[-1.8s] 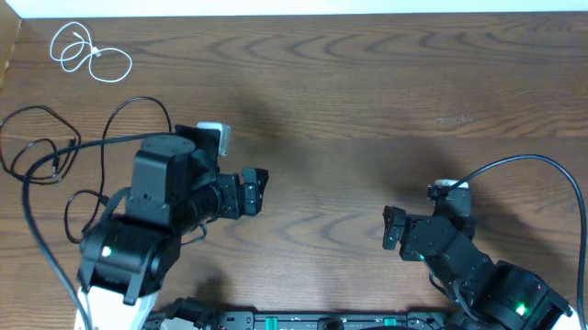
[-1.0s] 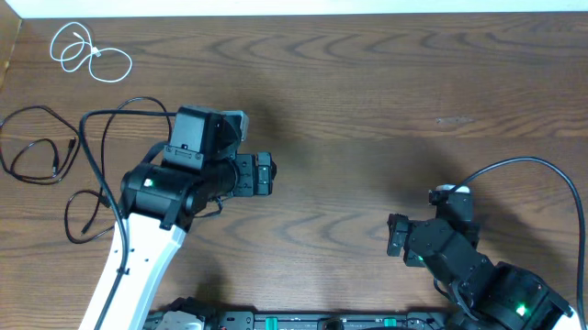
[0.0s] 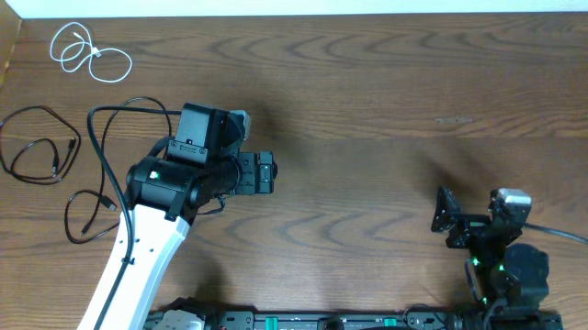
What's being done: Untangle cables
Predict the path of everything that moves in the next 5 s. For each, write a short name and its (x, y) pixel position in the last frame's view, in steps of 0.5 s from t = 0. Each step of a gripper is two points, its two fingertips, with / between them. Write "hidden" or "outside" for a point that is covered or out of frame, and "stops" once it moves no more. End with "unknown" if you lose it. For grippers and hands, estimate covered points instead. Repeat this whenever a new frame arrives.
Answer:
robot's left gripper: (231, 168)/(275, 170) (232, 167)/(275, 169) (232, 168)/(275, 169) (232, 168)/(275, 169) (232, 168)/(275, 169) (232, 167)/(275, 169) (232, 168)/(275, 169) (232, 167)/(275, 169) (231, 170)/(274, 172) (226, 190)/(269, 191) (203, 209)/(244, 204)
robot's right gripper: (442, 187)/(489, 190) (451, 180)/(500, 185) (456, 180)/(504, 187) (452, 182)/(502, 185) (443, 184)/(496, 182) stops

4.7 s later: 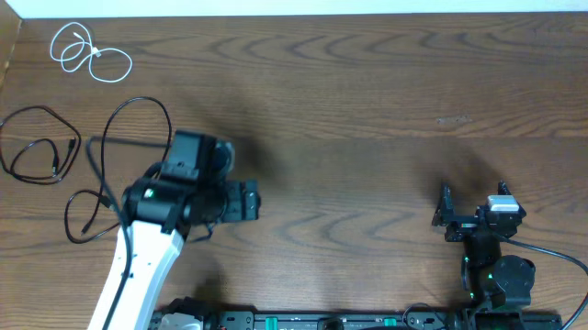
robot's left gripper: (217, 202)/(259, 200) (209, 198)/(250, 200) (211, 195)/(251, 204) (210, 186)/(251, 197) (197, 180)/(241, 189) (183, 185)/(228, 187) (178, 186)/(223, 186) stops

